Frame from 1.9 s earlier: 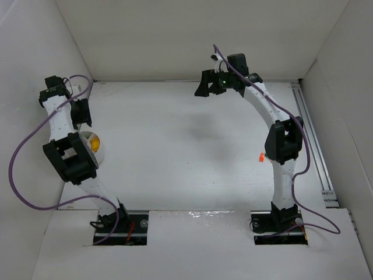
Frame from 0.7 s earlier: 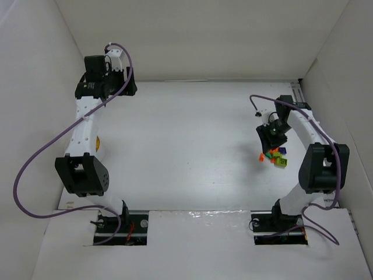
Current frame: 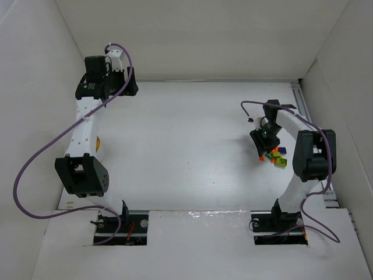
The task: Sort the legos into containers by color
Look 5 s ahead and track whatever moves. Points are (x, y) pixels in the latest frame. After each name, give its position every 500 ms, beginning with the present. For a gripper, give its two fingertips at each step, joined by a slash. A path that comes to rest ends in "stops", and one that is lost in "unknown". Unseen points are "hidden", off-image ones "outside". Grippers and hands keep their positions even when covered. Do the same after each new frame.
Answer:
dark green lego brick: (268, 155) (268, 155) (269, 155) hidden hidden (186, 114) (171, 110) (170, 109) (170, 107) hidden hidden
robot's left gripper: (121, 87)/(137, 88) (121, 87)/(138, 88) (121, 87)/(138, 88) (121, 87)/(138, 88) (135, 106)/(148, 104) (152, 101)/(160, 97) (162, 104)/(168, 102) (165, 105)/(171, 103) (167, 106)/(172, 104) (169, 105)/(171, 105) (167, 103)/(168, 103)
robot's right gripper: (260, 156)/(267, 153) (264, 156)/(272, 153) (266, 157)/(272, 154) (268, 158)/(270, 157) (239, 115)/(241, 114) (191, 117)/(192, 116) (171, 113)/(172, 112) (172, 112)/(173, 110) (172, 110)/(173, 108) (171, 109)/(172, 107) (169, 113)/(176, 104)

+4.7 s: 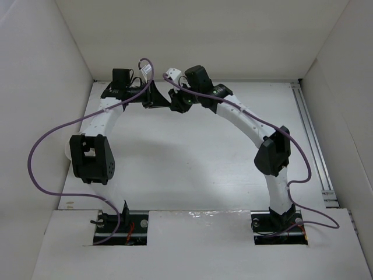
dark green lego brick: hidden hidden (101, 110) (90, 119) (80, 128) (79, 129) (78, 130) (80, 131) hidden hidden hidden
robot's left gripper: (169, 105)/(171, 104) (152, 99)/(154, 98) (90, 113)/(93, 112) (81, 126)/(84, 125) (78, 126)/(81, 125) (79, 127)/(82, 126) (77, 128)/(80, 127) (79, 129)/(82, 128) (76, 132)/(86, 130) (96, 100)/(110, 100) (81, 102)/(106, 97)
robot's right gripper: (171, 108)/(172, 107) (181, 121)/(189, 112) (198, 111)/(208, 105) (201, 110)/(211, 105) (204, 108)/(215, 104) (203, 107)/(214, 103) (203, 107)/(214, 103) (203, 108)/(214, 103) (203, 108)/(214, 104) (211, 107)/(222, 104) (178, 109)/(186, 103)

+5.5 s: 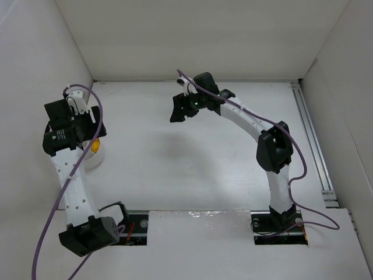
robot's left gripper: (87, 131)/(105, 128) (83, 144)/(100, 144) (79, 121)/(96, 129) (73, 120)/(93, 131) (72, 120)/(92, 131) (75, 124)/(94, 135) (76, 127)/(95, 137) (73, 126)/(93, 137) (65, 120)/(86, 129) (67, 116)/(87, 126) (80, 133)/(96, 144)
robot's right gripper: (171, 120)/(180, 115) (186, 119)/(196, 116) (189, 117)/(198, 114) (189, 117)/(198, 114) (188, 116)/(198, 113) (189, 117)/(199, 114) (189, 115)/(198, 112) stops

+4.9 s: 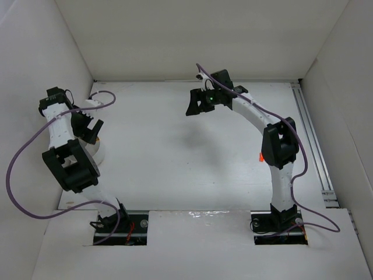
robot's left gripper: (79, 132)/(96, 143) (78, 129)/(95, 142) (75, 129)/(93, 141) (79, 131)/(96, 144) (79, 131)/(96, 144) (79, 131)/(96, 143) (75, 128)/(94, 140) (73, 128)/(92, 139) (70, 126)/(89, 137) (67, 126)/(87, 137) (66, 126)/(86, 137)

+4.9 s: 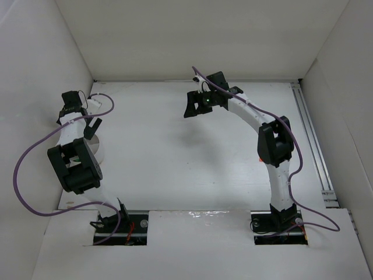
robot's left gripper: (66, 126)/(86, 137) (65, 126)/(85, 137) (63, 125)/(83, 135) (62, 125)/(82, 135) (63, 123)/(84, 133) (64, 122)/(85, 132) (61, 112)/(84, 120) (84, 79)/(109, 84) (135, 78)/(155, 88) (151, 94)/(167, 104) (150, 95)/(166, 105)
robot's right gripper: (184, 116)/(194, 114) (184, 116)/(194, 114) (184, 116)/(195, 114) (184, 116)/(195, 114) (184, 116)/(195, 114) (185, 116)/(195, 114) (185, 116)/(195, 114) (204, 96)/(220, 94) (262, 104)/(275, 105) (279, 148)/(285, 146) (269, 155)/(279, 153)

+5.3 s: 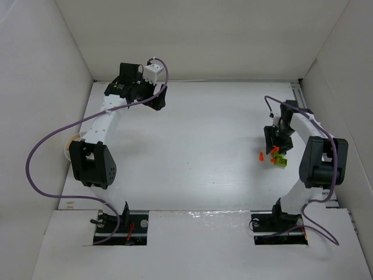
lime green lego brick: (279, 155) (279, 155) (279, 155) (276, 151) (257, 125) (207, 105) (191, 100) (188, 98) (187, 97) stops
round orange lego piece: (273, 149) (272, 149) (272, 149) (272, 148) (268, 141) hidden hidden hidden hidden hidden hidden
robot's left gripper: (149, 95)/(166, 105) (149, 95)/(165, 104) (149, 95)/(166, 105) (149, 96)/(166, 105) (143, 103)/(160, 110) (156, 98)/(169, 110) (172, 101)/(179, 112) (184, 99)/(188, 107) (180, 96)/(186, 103) stops
robot's right gripper: (268, 154)/(279, 153) (272, 154)/(285, 155) (273, 155)/(284, 156) (275, 155)/(281, 156) (259, 124)/(265, 125) (199, 108)/(202, 110) (192, 96)/(193, 100) (188, 96)/(188, 101) stops

